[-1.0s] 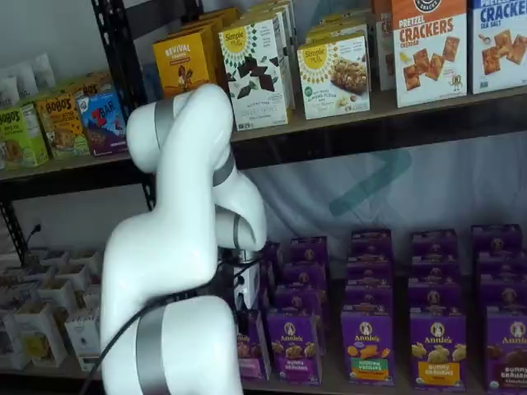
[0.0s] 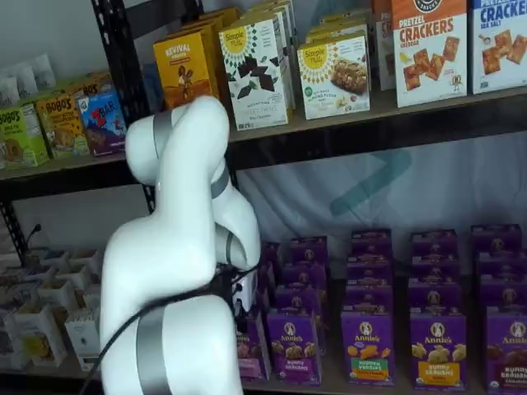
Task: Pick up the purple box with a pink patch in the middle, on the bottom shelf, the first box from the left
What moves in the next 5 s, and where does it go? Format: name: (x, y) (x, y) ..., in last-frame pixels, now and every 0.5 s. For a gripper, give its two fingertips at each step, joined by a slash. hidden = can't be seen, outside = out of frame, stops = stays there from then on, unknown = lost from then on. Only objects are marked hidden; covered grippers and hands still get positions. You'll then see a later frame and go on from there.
gripper: (243, 330)/(252, 304) (247, 333)/(254, 308) (247, 342)/(255, 318) (246, 347)/(254, 322) (247, 345)/(253, 326) (245, 343)/(251, 326) (246, 341)/(250, 329) stops

